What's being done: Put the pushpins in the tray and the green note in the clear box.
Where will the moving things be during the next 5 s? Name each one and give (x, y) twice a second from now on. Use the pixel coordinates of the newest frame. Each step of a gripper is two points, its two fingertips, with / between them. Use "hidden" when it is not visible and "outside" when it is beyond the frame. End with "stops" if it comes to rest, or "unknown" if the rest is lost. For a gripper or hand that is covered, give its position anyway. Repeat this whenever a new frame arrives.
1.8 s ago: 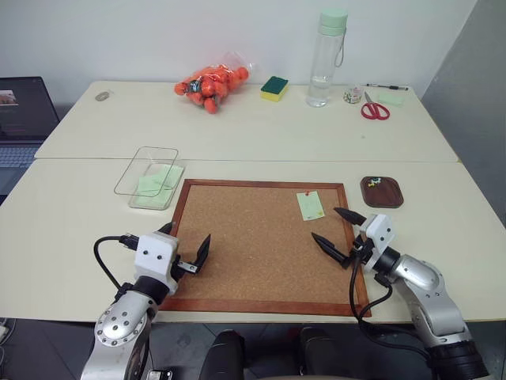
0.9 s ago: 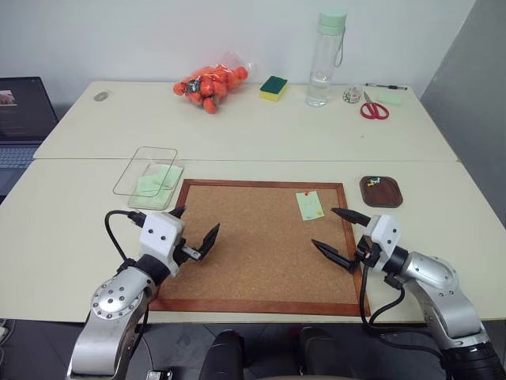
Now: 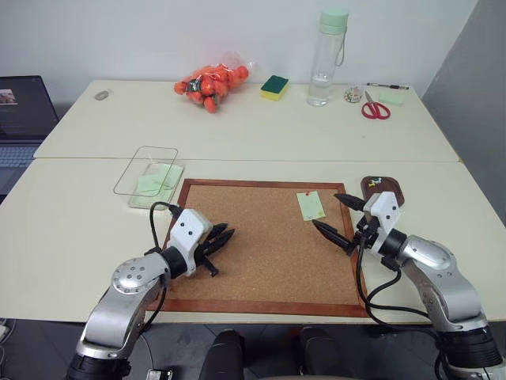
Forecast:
red pushpin: (308, 193) (308, 193) (309, 194) (310, 194) (309, 193) (311, 178) (346, 182) (382, 186) (382, 188) (381, 188) hidden
left gripper: (229, 224)/(235, 229) (234, 232)/(237, 234) (237, 234)/(239, 236) (238, 234)/(241, 236) (239, 234)/(241, 236) (240, 237)/(243, 239) (242, 239)/(244, 241) stops
right gripper: (312, 220)/(334, 195) (302, 198)/(325, 180) (301, 195)/(319, 182) (303, 196)/(313, 189) (307, 193)/(309, 191) (309, 179)/(311, 176) (345, 183)/(347, 180) (380, 187)/(383, 184) (368, 187)/(380, 180) (353, 186)/(378, 173) (324, 210)/(345, 193)

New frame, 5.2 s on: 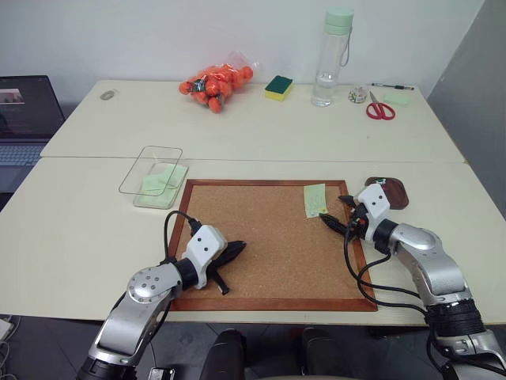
yellow pushpin: (324, 211) (324, 210) (324, 207) (327, 194) (356, 184) (380, 189) (379, 188) (378, 187) (378, 187) (379, 188) hidden
clear pushpin: (311, 213) (311, 213) (311, 213) (311, 212) (311, 212) (311, 212) (310, 212) (310, 212) (309, 212) (308, 209) (309, 199)
right gripper: (319, 214)/(338, 197) (320, 210)/(327, 203) (321, 206)/(323, 203) (325, 194)/(327, 191) (353, 184)/(356, 182) (378, 190)/(381, 188) (361, 180)/(391, 172) (330, 198)/(352, 190) (313, 208)/(325, 201) (305, 210)/(308, 206) (306, 199)/(309, 196)

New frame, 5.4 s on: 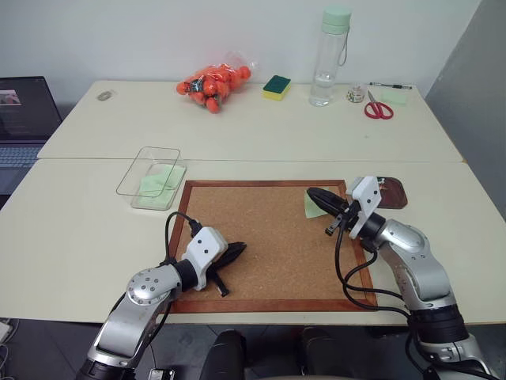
clear pushpin: (309, 191) (343, 184) (378, 185) (383, 187) stops
left gripper: (244, 243)/(247, 245) (246, 243)/(248, 245) (246, 242)/(248, 245) (245, 243)/(247, 245) (244, 237)/(248, 241) (245, 208)/(259, 223) (265, 183)/(287, 207) (284, 178)/(303, 202) (300, 184)/(318, 204) (308, 192)/(318, 202) (312, 191)/(315, 194)
right gripper: (307, 191)/(309, 188) (342, 185)/(344, 182) (376, 186)/(378, 183) (381, 187)/(384, 184) (366, 194)/(384, 183) (335, 219)/(356, 196) (336, 232)/(355, 206) (338, 239)/(358, 212) (338, 237)/(358, 210) (336, 233)/(356, 207) (334, 231)/(354, 205)

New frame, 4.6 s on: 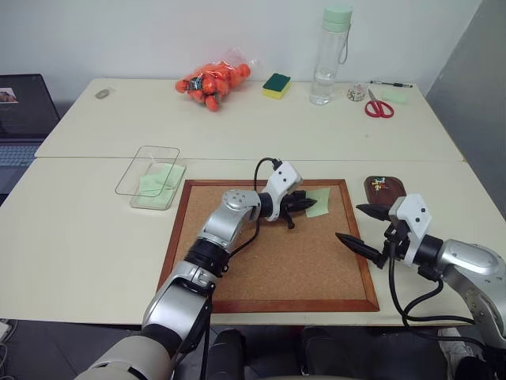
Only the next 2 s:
green note: (317, 203) (315, 195) (255, 181) (182, 171) (140, 162)
left gripper: (310, 194)/(318, 201) (312, 191)/(315, 192) (251, 179)/(254, 180) (178, 169)/(181, 171) (137, 161)/(140, 163)
right gripper: (335, 233)/(355, 207) (334, 231)/(354, 204) (310, 225)/(328, 196) (280, 218)/(296, 185) (263, 213)/(277, 179)

